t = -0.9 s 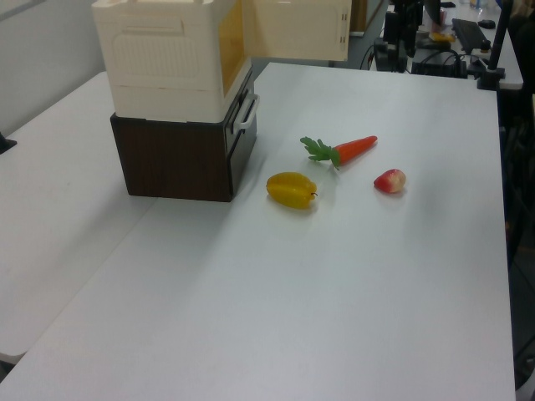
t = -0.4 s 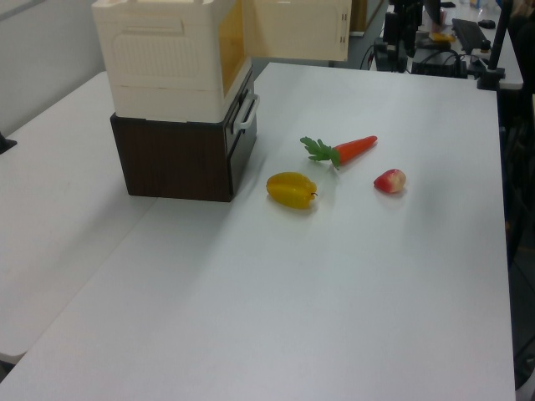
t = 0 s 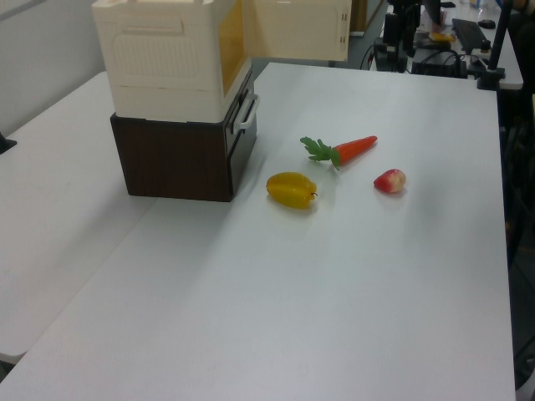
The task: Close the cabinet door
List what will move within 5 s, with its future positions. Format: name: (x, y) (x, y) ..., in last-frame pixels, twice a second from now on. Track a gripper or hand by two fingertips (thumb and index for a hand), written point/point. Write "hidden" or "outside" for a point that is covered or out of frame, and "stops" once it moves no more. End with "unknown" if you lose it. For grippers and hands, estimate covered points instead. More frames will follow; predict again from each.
cream cabinet door: (298, 28) (298, 28) (298, 28) (298, 28) (298, 28) (293, 32) (279, 38) (263, 42) (245, 44) (237, 44) (236, 43)
human hand: outside outside outside outside (527, 21)/(532, 26) (525, 26)/(530, 31) (523, 29)/(528, 35) (520, 27)/(525, 32) (517, 24)/(521, 30) stops
gripper: (407, 51)/(392, 63) (401, 61)/(399, 64) (398, 53)/(398, 53) (371, 39)/(371, 39) (338, 33)/(338, 34) (315, 42)/(315, 44) (291, 60)/(291, 61) (268, 62)/(268, 63) (241, 65)/(241, 67) (232, 55)/(231, 56) (229, 54)/(228, 55)

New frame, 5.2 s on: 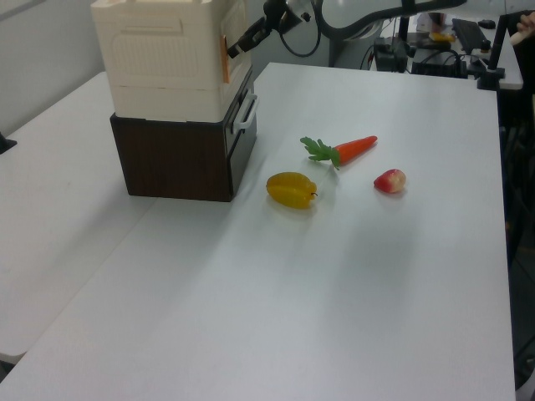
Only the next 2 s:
gripper: (229, 54)/(228, 55) (257, 63)/(257, 63) (342, 55)/(339, 57) (386, 53)/(371, 69) (392, 45)/(377, 57)

